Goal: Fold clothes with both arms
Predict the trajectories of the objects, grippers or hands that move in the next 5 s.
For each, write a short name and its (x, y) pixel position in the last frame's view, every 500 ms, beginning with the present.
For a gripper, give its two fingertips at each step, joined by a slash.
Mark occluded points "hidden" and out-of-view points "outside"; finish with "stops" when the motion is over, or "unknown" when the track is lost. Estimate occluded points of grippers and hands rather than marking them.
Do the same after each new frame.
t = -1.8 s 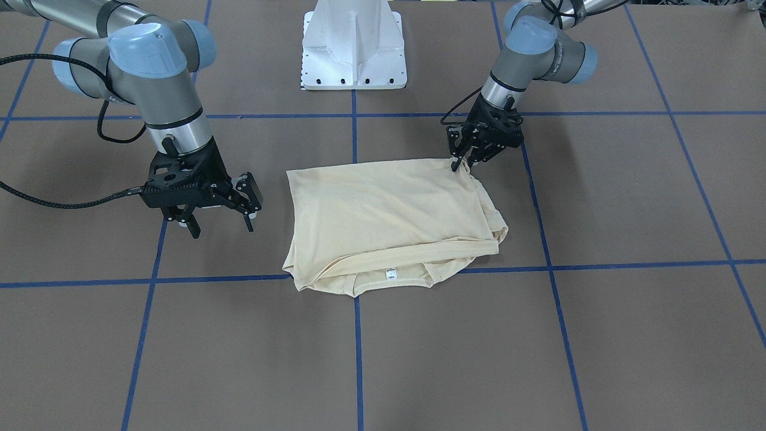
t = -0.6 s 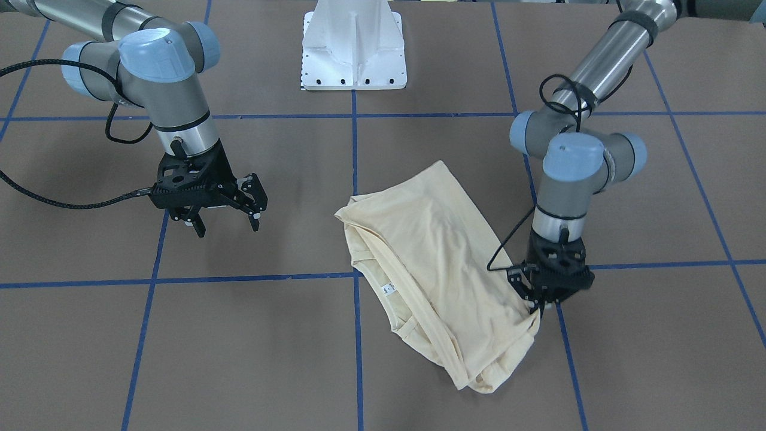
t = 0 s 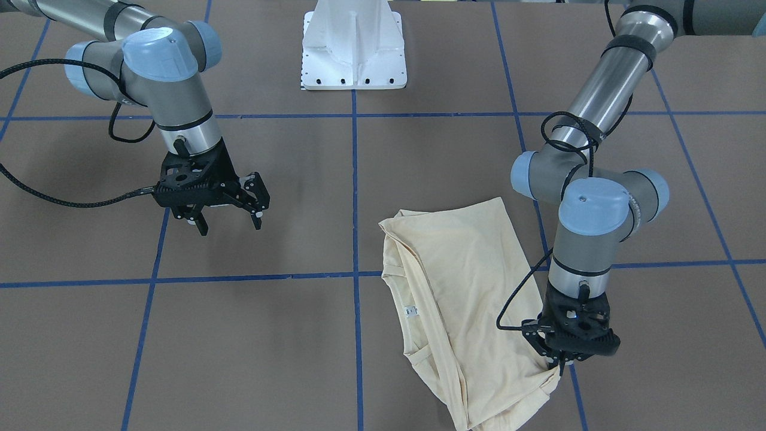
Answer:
cream T-shirt: (470, 314) (473, 314) (475, 315) (475, 315) (475, 315) (475, 315) (460, 304) (426, 281) (393, 258) (373, 244) (373, 244)
robot's left gripper: (564, 374)/(551, 372) (593, 351)/(542, 337) (600, 340)/(547, 326) (600, 340)/(548, 326) (600, 340)/(547, 326) (600, 340)/(548, 326) (599, 340)/(547, 325) (599, 337)/(546, 323) stops
robot's right gripper: (261, 227)/(212, 233) (337, 242)/(291, 242) (403, 260)/(359, 254) (399, 271)/(374, 268) (398, 281)/(377, 279) (398, 279)/(383, 277) (394, 267)/(393, 267) (343, 215)/(342, 215) (303, 187)/(302, 187) (321, 189)/(294, 190) (361, 179)/(312, 190)

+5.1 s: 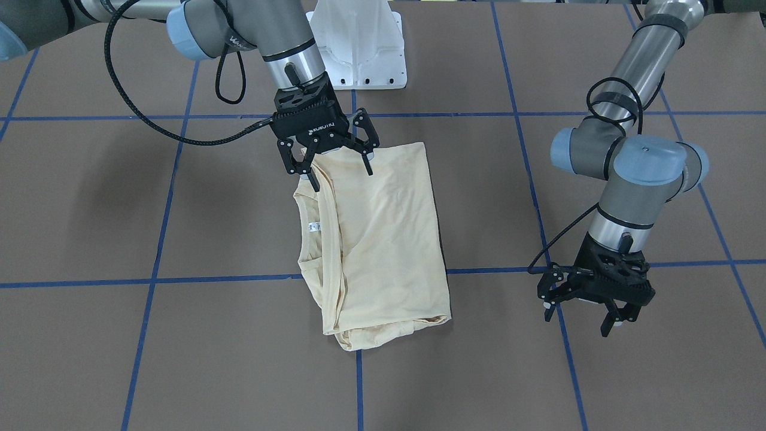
cream T-shirt: (373, 244) (373, 244) (373, 244) (373, 244) (373, 244) (373, 244) (372, 244) (368, 240) (360, 233) stops
robot's right gripper: (368, 175)/(319, 190) (355, 182)/(308, 193) (352, 192)/(314, 203) (346, 187)/(323, 196) (334, 168)/(315, 175) (327, 169)/(311, 176) (319, 173)/(313, 175) (290, 161)/(290, 161) (300, 158)/(281, 164) (329, 203)/(291, 213) (328, 240)/(288, 251)

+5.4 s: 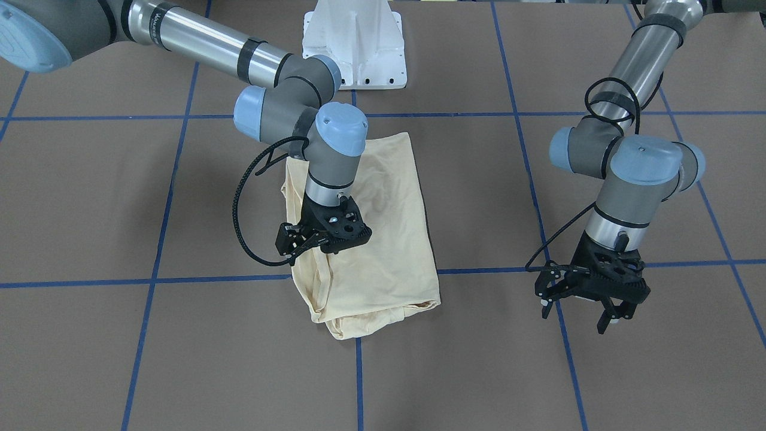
robot's left gripper: (597, 330)/(546, 316) (597, 330)/(545, 316) (595, 329)/(544, 315) (588, 325)/(538, 312) (551, 282)/(504, 269) (462, 180)/(421, 169) (432, 145)/(397, 140) (429, 148)/(400, 145) (424, 148)/(401, 146) (420, 144)/(397, 142) (414, 142)/(394, 139)
robot's right gripper: (333, 251)/(293, 262) (330, 255)/(290, 266) (307, 266)/(266, 277) (261, 281)/(216, 295) (281, 235)/(232, 248) (282, 184)/(236, 193) (280, 176)/(235, 181) stops

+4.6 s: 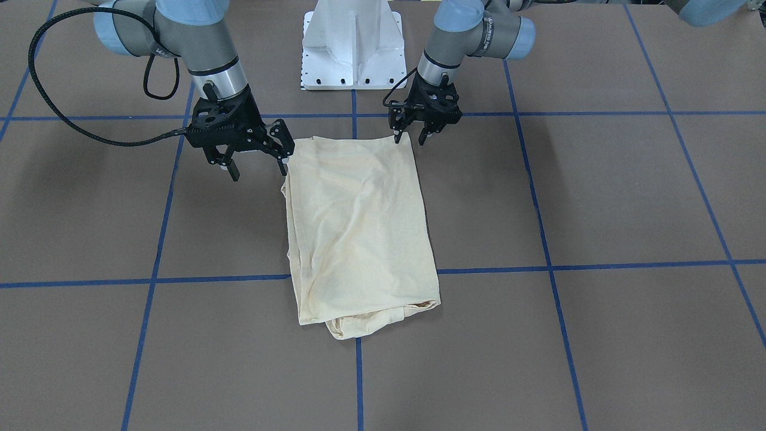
robot's left gripper: (419, 144)/(397, 142) (413, 141)/(394, 139) (411, 141)/(394, 140) (411, 141)/(394, 140) (409, 141)/(395, 139) (408, 141)/(395, 139) (402, 140)/(401, 140) stops
robot's right gripper: (285, 174)/(240, 179) (284, 174)/(240, 179) (285, 174)/(241, 179) (286, 173)/(242, 178) (287, 173)/(243, 178) (285, 174)/(241, 179) (289, 172)/(244, 177) (310, 158)/(272, 158) (321, 158)/(286, 154) (322, 166)/(288, 164) (321, 172)/(296, 170)

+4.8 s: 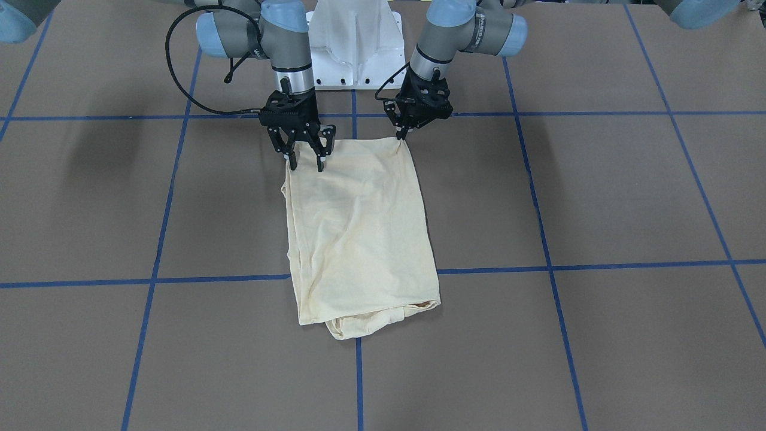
cream T-shirt: (359, 233) (359, 233) (359, 234) (360, 235) (361, 235) (358, 221) (351, 197) (345, 173) (346, 196) (347, 216) (348, 219)
robot's left gripper: (401, 139)/(400, 139) (400, 139)/(400, 139) (400, 139)/(400, 139) (401, 139)/(400, 139) (399, 138)/(398, 138) (392, 124)/(391, 124) (391, 81)/(391, 81) (403, 102)/(403, 102) (421, 175)/(420, 174) (426, 216)/(426, 216) (433, 239)/(421, 238)
robot's right gripper: (320, 171)/(296, 170) (322, 172)/(294, 170) (321, 170)/(295, 168) (314, 170)/(308, 169) (319, 166)/(318, 166) (321, 144)/(319, 144) (319, 93)/(317, 93) (308, 115)/(306, 115) (308, 168)/(306, 167) (316, 221)/(314, 220) (314, 251)/(301, 250)

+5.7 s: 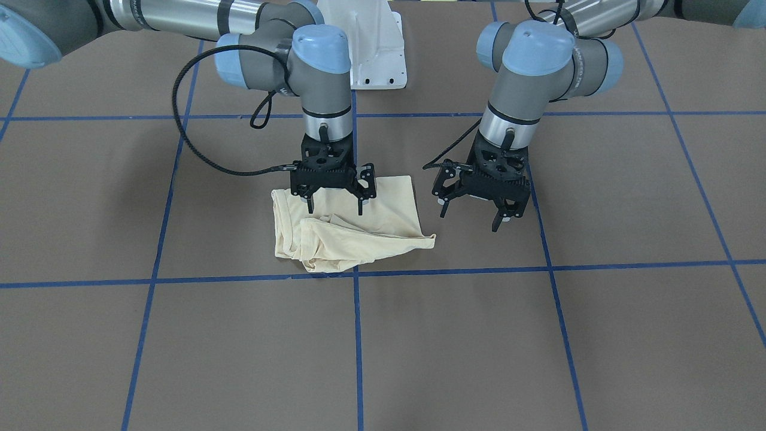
robot's left gripper: (491, 229)/(444, 215) (494, 227)/(447, 214) (494, 227)/(447, 214) (494, 227)/(447, 214) (498, 217)/(451, 203) (593, 191)/(539, 174) outside/(743, 162) outside outside outside outside
robot's right gripper: (358, 214)/(313, 212) (360, 200)/(322, 197) (346, 229)/(314, 226) (335, 285)/(301, 282) (342, 310)/(298, 310) (283, 268)/(226, 272) (87, 217)/(23, 231) outside outside outside outside

